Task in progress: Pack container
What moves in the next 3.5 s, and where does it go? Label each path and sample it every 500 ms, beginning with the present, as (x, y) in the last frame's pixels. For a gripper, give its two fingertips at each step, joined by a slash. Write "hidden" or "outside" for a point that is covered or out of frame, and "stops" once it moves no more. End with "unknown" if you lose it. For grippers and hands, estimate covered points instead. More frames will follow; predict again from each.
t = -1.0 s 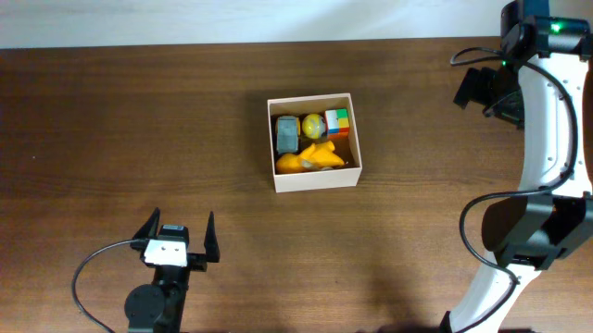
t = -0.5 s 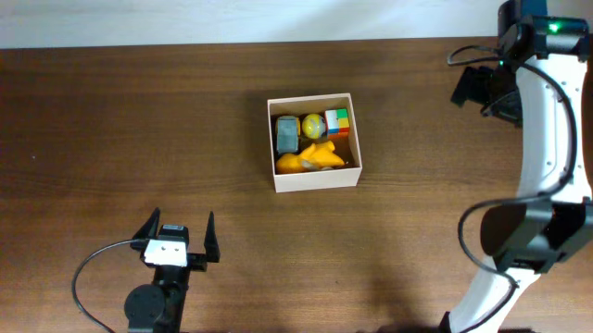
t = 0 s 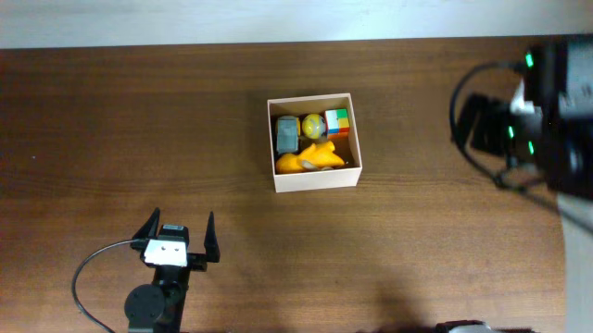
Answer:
robot's right gripper: (461, 126)/(521, 145) (448, 170)/(500, 187) (434, 180)/(478, 189) (423, 197)/(466, 201) (411, 204)/(458, 202) stops

